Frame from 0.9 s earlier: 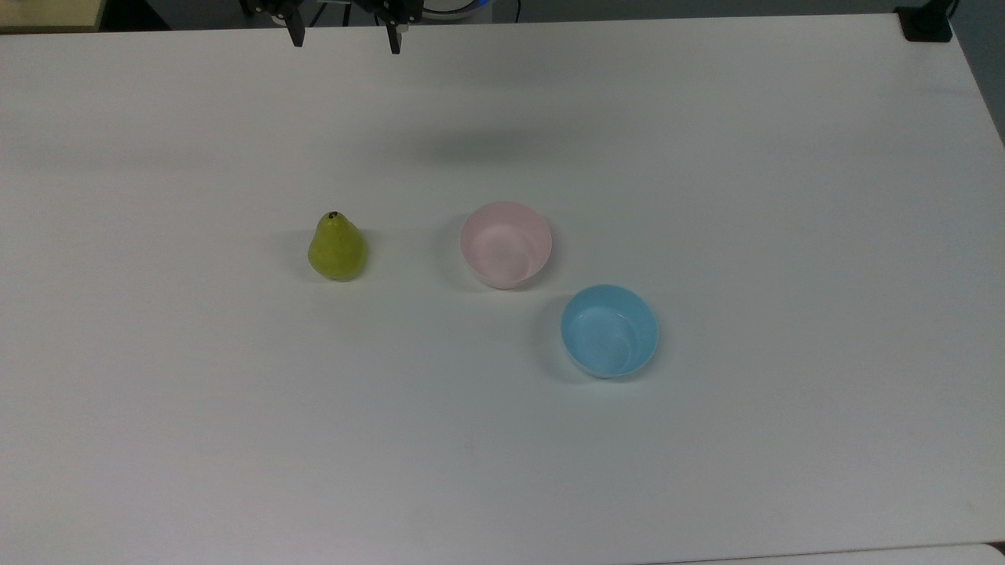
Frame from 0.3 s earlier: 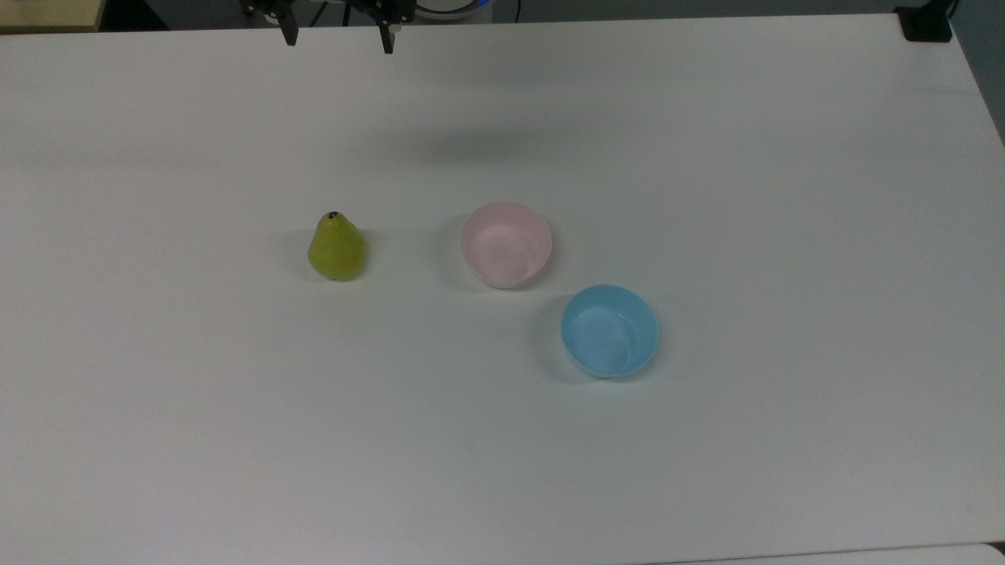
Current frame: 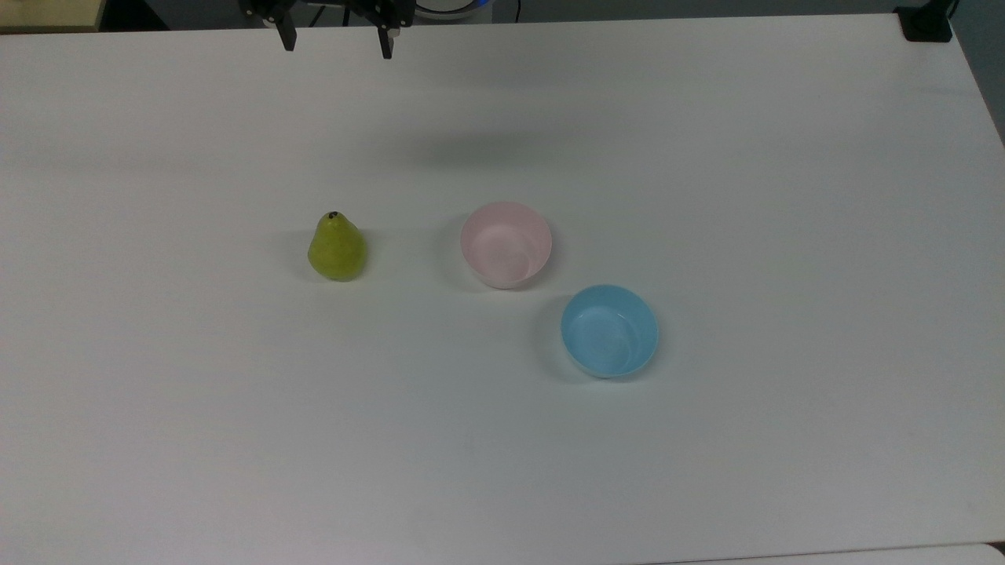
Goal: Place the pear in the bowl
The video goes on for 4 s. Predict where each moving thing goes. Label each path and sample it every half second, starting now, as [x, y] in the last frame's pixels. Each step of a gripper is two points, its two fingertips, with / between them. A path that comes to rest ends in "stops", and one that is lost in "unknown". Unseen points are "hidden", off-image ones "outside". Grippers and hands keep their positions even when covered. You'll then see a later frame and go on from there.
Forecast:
green pear: [336, 246] [336, 246] [336, 246] [336, 246] [337, 248] [335, 246] [364, 234] [489, 224] [514, 230]
black two-finger gripper: [289, 50]/[388, 58] [265, 152]/[357, 155] [286, 220]/[369, 217] [291, 235]/[370, 230] [300, 245]/[368, 240] [307, 245]/[360, 239] [334, 234]/[391, 226] [460, 224]/[515, 212] [487, 230]/[539, 216]

